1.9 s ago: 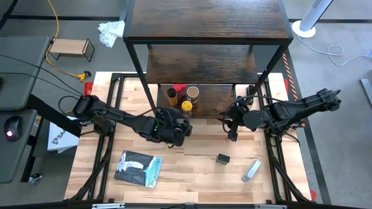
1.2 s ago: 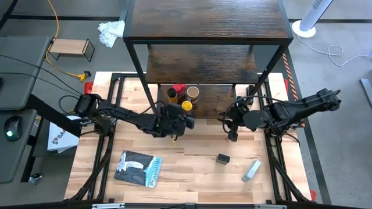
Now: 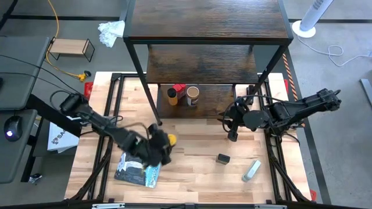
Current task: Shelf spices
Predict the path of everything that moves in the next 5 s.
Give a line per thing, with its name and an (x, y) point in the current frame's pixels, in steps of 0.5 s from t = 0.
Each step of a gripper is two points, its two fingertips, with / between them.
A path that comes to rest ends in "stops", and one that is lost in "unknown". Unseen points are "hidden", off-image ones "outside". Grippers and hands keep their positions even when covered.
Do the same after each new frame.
yellow-lidded spice jar: (171, 140) hidden (173, 149) (175, 148) hidden hidden (176, 148) stops
robot's left gripper: (171, 137)/(174, 145) (173, 146)/(177, 154) (174, 140)/(179, 147) (177, 141)/(181, 148) (179, 144)/(183, 152) (177, 137)/(183, 150) (175, 125)/(181, 139) (171, 126)/(176, 140) (170, 116)/(171, 117) (177, 132)/(177, 132) (160, 137)/(160, 137)
robot's right gripper: (217, 119)/(219, 115) (217, 119)/(219, 115) (217, 119)/(219, 114) (217, 118)/(218, 114) (217, 117)/(218, 113) (216, 115)/(218, 111) (216, 126)/(217, 122) (240, 131)/(240, 131) (241, 116)/(241, 116) (235, 114)/(235, 114) (230, 118)/(230, 118)

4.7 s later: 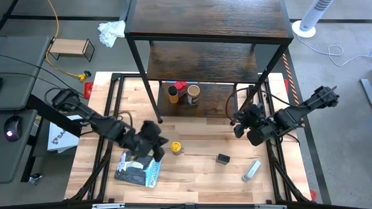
beige-lidded spice jar: (194, 94) (195, 92) (196, 91) (197, 90) (199, 90) (201, 91) (203, 92) (204, 95) (205, 101) (205, 105) (205, 108)
black-lidded orange spice jar: (173, 95) (174, 94) (175, 93) (177, 93) (179, 94) (181, 95) (183, 97) (185, 102) (186, 109) (188, 114) (189, 119)
red-lidded spice container: (181, 89) (181, 88) (182, 87) (183, 86) (185, 86) (186, 87) (187, 88) (188, 93) (188, 98) hidden hidden
dark wooden shelf unit: (205, 59) (206, 57) (207, 56) (209, 55) (211, 55) (214, 55) (216, 57) (218, 60) (217, 63) (217, 66) (216, 68)
robot's left gripper: (167, 140)/(167, 140) (160, 135)/(160, 135) (162, 131)/(162, 131) (154, 109)/(154, 109) (155, 96)/(155, 96) (165, 104)/(165, 104) (170, 101)/(170, 101) (179, 103)/(179, 103) (179, 118)/(179, 118) (185, 128)/(185, 128) (186, 129)/(186, 129)
robot's right gripper: (234, 114)/(234, 114) (231, 117)/(231, 117) (244, 104)/(244, 104) (239, 104)/(239, 104) (233, 110)/(233, 110) (230, 115)/(230, 115) (229, 116)/(229, 116) (228, 118)/(228, 118) (220, 119)/(220, 119) (210, 118)/(210, 118) (211, 118)/(215, 110)

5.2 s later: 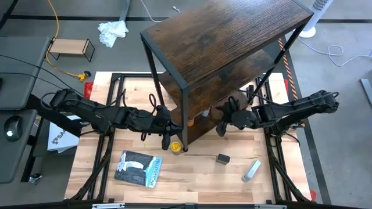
beige-lidded spice jar: (205, 108) (205, 108) (205, 108) hidden hidden (234, 138) hidden hidden hidden (227, 140) (227, 140)
robot's left gripper: (186, 129)/(186, 129) (186, 129)/(186, 129) (186, 128)/(186, 128) (186, 128)/(186, 128) (186, 128)/(186, 128) (183, 124)/(183, 124) (182, 119)/(182, 119) (182, 119)/(182, 119) (176, 121)/(179, 125) (177, 114)/(183, 122) (188, 119)/(195, 126)
robot's right gripper: (209, 117)/(215, 107) (206, 107)/(214, 98) (202, 108)/(209, 98) (196, 111)/(203, 101) (199, 110)/(204, 102) (224, 132)/(227, 122) (223, 140)/(228, 131) (218, 142)/(224, 129) (220, 135)/(226, 120) (219, 131)/(227, 116) (217, 125)/(226, 111)

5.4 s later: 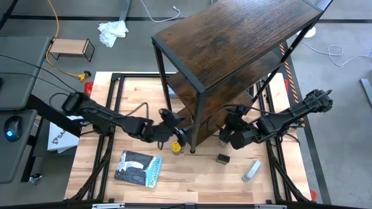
black-lidded orange spice jar: hidden hidden hidden (191, 112) (191, 112) (191, 112) (191, 112) (191, 112) hidden (242, 137) (238, 138)
dark wooden shelf unit: (225, 70) (224, 69) (222, 66) stops
robot's left gripper: (186, 117)/(192, 125) (171, 103)/(171, 103) (141, 77)/(141, 77) (145, 87)/(145, 87) (149, 94)/(149, 94) stops
robot's right gripper: (215, 124)/(225, 110) (216, 123)/(223, 112) (215, 124)/(221, 114) (204, 117)/(210, 110) (195, 116)/(199, 107) (188, 112)/(192, 103) (182, 114)/(186, 105) (183, 111)/(186, 105) (221, 123)/(224, 116) (237, 140)/(242, 135) (229, 137)/(235, 132)

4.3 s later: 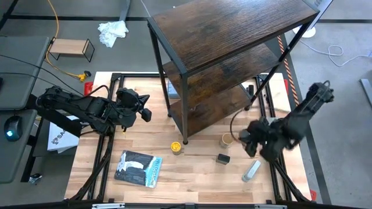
black-lidded orange spice jar: (244, 136) (240, 138) (236, 139) (233, 140) stops
red-lidded spice container: (191, 103) (191, 103) (191, 103) (191, 103) (191, 103) (191, 103) (192, 106) (193, 116) stops
robot's left gripper: (149, 95)/(149, 95) (149, 95)/(149, 95) (151, 98)/(151, 98) (151, 98)/(151, 98) (152, 101)/(152, 101) (158, 110)/(158, 110) (160, 115)/(160, 115) (160, 115)/(160, 115) (160, 117)/(160, 117) (160, 119)/(160, 119) (164, 120)/(164, 120)
robot's right gripper: (239, 138)/(242, 132) (231, 139)/(236, 135) (228, 139)/(238, 132) (222, 122)/(231, 111) (201, 102)/(207, 98) (198, 87)/(198, 87) (189, 92)/(189, 92) (193, 105)/(193, 105) (197, 109)/(197, 105) (197, 119)/(196, 109) (200, 112)/(200, 104)

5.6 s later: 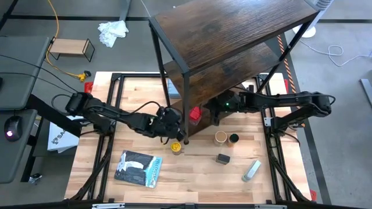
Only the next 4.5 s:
red-lidded spice container: (195, 116) (196, 119) (193, 125) (191, 127) (193, 126) (196, 126) (198, 127) (198, 127) (198, 127) (205, 130)
robot's left gripper: (183, 118)/(183, 118) (186, 117)/(186, 117) (186, 116)/(186, 116) (173, 115)/(173, 115) (183, 127)/(183, 127) (189, 127)/(189, 127) (179, 127)/(179, 127) (177, 127)/(177, 127) (176, 131)/(176, 131) (168, 134)/(168, 134)
robot's right gripper: (203, 107)/(203, 107) (202, 113)/(202, 113) (199, 126)/(199, 126) (199, 127)/(199, 127) (204, 127)/(204, 127) (208, 131)/(208, 128) (206, 133)/(209, 121) (200, 132)/(203, 120) (197, 135)/(199, 122) (200, 134)/(201, 125)

